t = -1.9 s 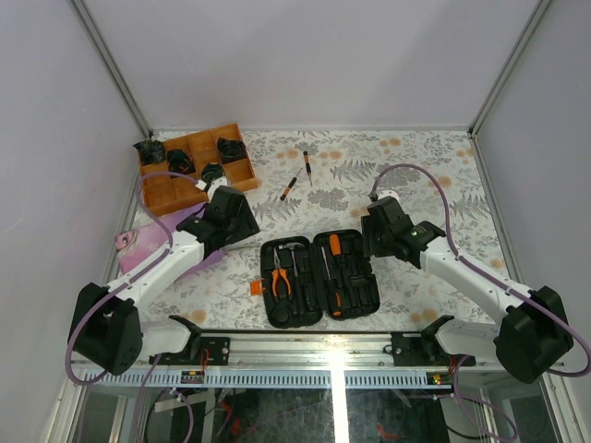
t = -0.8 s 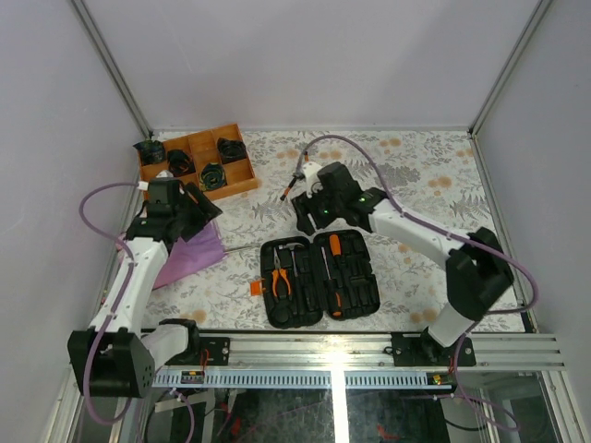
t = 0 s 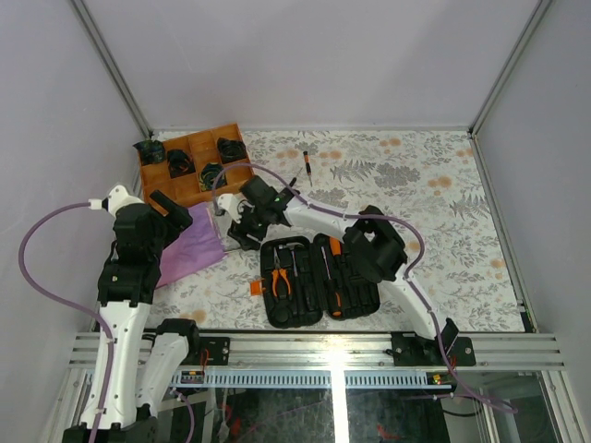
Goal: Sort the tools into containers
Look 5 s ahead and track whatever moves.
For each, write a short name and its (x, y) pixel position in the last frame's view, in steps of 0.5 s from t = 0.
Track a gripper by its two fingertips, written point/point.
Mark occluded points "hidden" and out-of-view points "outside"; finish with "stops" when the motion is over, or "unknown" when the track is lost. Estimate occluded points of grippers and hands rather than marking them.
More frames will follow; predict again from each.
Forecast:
orange and silver utility knife: (236, 248) (236, 248) (234, 242) (235, 220) (262, 221) (284, 224) (282, 227) (279, 228) (276, 225) (270, 226) (264, 236)
robot's left gripper: (161, 227)/(183, 208) (158, 227)/(181, 209) (158, 227)/(182, 209) (159, 228)/(182, 210) (175, 223)/(198, 208) (223, 210)/(242, 201) (263, 204)/(276, 201) (271, 197)/(276, 195) (274, 199)/(275, 198) (263, 205)/(264, 204) (255, 218)/(256, 217)
robot's right gripper: (244, 249)/(247, 232) (235, 254)/(237, 237) (236, 246)/(236, 241) (243, 216)/(244, 213) (261, 203)/(263, 201) (281, 220)/(283, 219) (273, 216)/(274, 216) (273, 217)/(273, 216) (273, 218)/(276, 216) (274, 233)/(288, 221) (265, 245)/(279, 228)

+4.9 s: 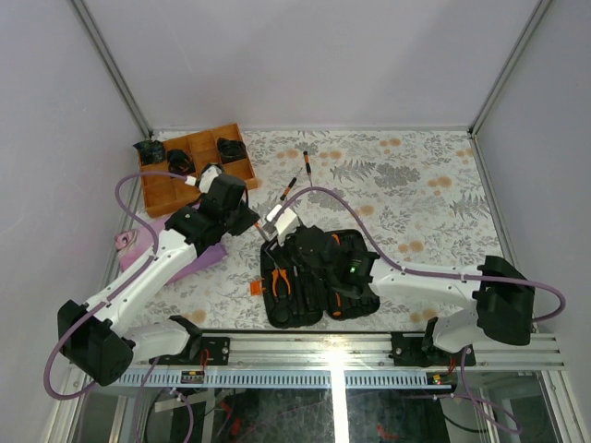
orange and silver utility knife: (265, 235) (258, 240) (262, 236) (283, 234) (302, 242) (297, 231) (294, 228) stops
robot's left gripper: (255, 218)/(256, 217) (254, 218)/(255, 217) (250, 222)/(261, 212) (240, 217)/(261, 202) (266, 218)/(285, 210) (284, 212)/(297, 205) (293, 206)/(296, 204) (294, 205)/(294, 205) (291, 207)/(292, 207) (291, 210)/(291, 210) (289, 212)/(293, 209)
robot's right gripper: (267, 244)/(280, 228) (265, 246)/(272, 236) (271, 236)/(271, 236) (287, 239)/(287, 239) (309, 264)/(309, 264) (292, 243)/(292, 243) (289, 238)/(289, 238) (291, 240)/(294, 237) (290, 224)/(305, 216) (290, 237)/(300, 230) (292, 235)/(294, 234)

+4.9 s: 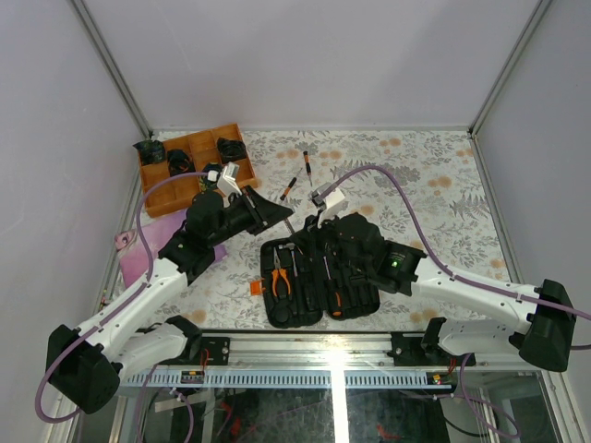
orange and silver utility knife: (291, 228) (299, 230) hidden hidden hidden (309, 277) stops
robot's left gripper: (290, 211)/(292, 210) (277, 213)/(292, 205) (255, 213)/(273, 204) (253, 218)/(271, 208) stops
robot's right gripper: (292, 235)/(294, 234) (303, 245)/(305, 244) (313, 283)/(316, 283) (312, 281)/(315, 281) (309, 281)/(312, 280) (309, 282)/(312, 282) (306, 279)/(314, 278) (307, 275)/(314, 274) (307, 270)/(309, 270) stops

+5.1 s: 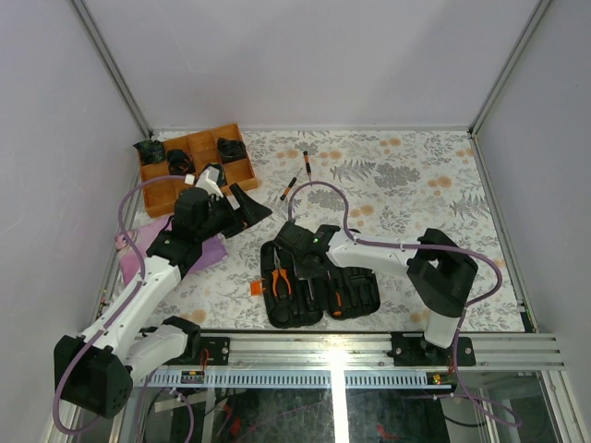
small orange and black screwdriver: (307, 168) (307, 168) (307, 168) (307, 168) (307, 168) (307, 168) (307, 168) (307, 168) (311, 167) (312, 167) (323, 170)
robot's left gripper: (252, 220)/(270, 210) (253, 220)/(270, 210) (253, 220)/(270, 210) (252, 220)/(270, 210) (251, 220)/(269, 211) (239, 223)/(261, 216) (226, 224)/(253, 218) (222, 226)/(250, 220) stops
robot's right gripper: (308, 274)/(308, 274) (307, 275)/(307, 275) (308, 275)/(308, 275) (308, 274)/(308, 274) (313, 253)/(318, 252) (334, 216)/(347, 215) (318, 179)/(331, 177) (310, 174)/(322, 171) (308, 173)/(319, 170) (312, 171)/(315, 170) (329, 183)/(332, 182)

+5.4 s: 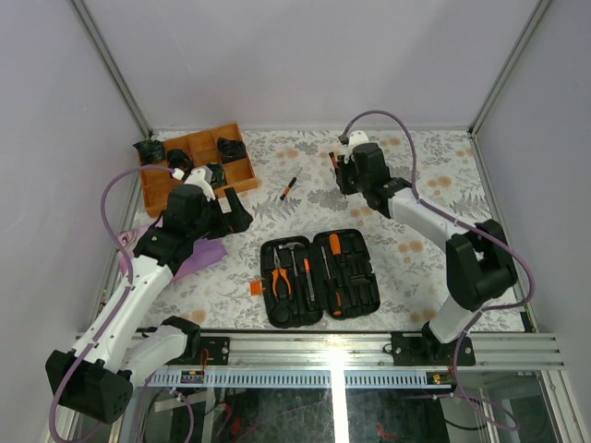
small orange and black screwdriver: (337, 173) (318, 210) (315, 245) (325, 251) (328, 253) (327, 253) (326, 251) (321, 242) (307, 219) (303, 211) (302, 208)
robot's left gripper: (221, 224)/(251, 217) (233, 218)/(260, 212) (254, 223)/(280, 223) (273, 234)/(296, 241) (289, 251)/(306, 263) (306, 260)/(316, 268) (315, 265)/(316, 266) (310, 252)/(311, 253) (296, 237)/(298, 238) (291, 228)/(293, 229) (290, 222)/(292, 223)
robot's right gripper: (339, 180)/(341, 179) (325, 218)/(327, 216) (320, 248)/(320, 245) (333, 253)/(333, 249) (339, 251)/(338, 248) (331, 253)/(330, 250) (331, 255)/(329, 252) (335, 257)/(332, 232) (332, 236)/(346, 219) (322, 228)/(341, 224) (318, 207)/(335, 211)

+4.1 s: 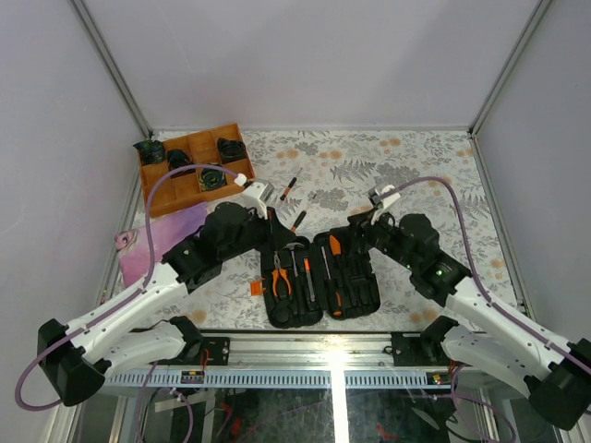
small orange and black screwdriver: (303, 213) (303, 210) (302, 207) (303, 204) (309, 207) (315, 213) (338, 231) (353, 250) (358, 269) (358, 283) (357, 288)
robot's left gripper: (293, 233)/(295, 234) (288, 228)/(290, 228) (291, 222)/(293, 222) (296, 222)/(297, 222) (296, 223)/(298, 224) (284, 223)/(301, 228) (258, 219)/(275, 217) (249, 237)/(267, 232) (250, 248)/(268, 244) (255, 251)/(271, 247) (255, 251)/(271, 247)
robot's right gripper: (331, 230)/(347, 218) (322, 225)/(342, 224) (316, 204)/(330, 207) (297, 204)/(306, 206) (297, 205)/(297, 205) (309, 200)/(310, 200) (338, 222)/(339, 222) (352, 247)/(352, 247) (356, 261)/(356, 261) (356, 282)/(356, 282) (357, 286)/(357, 285)

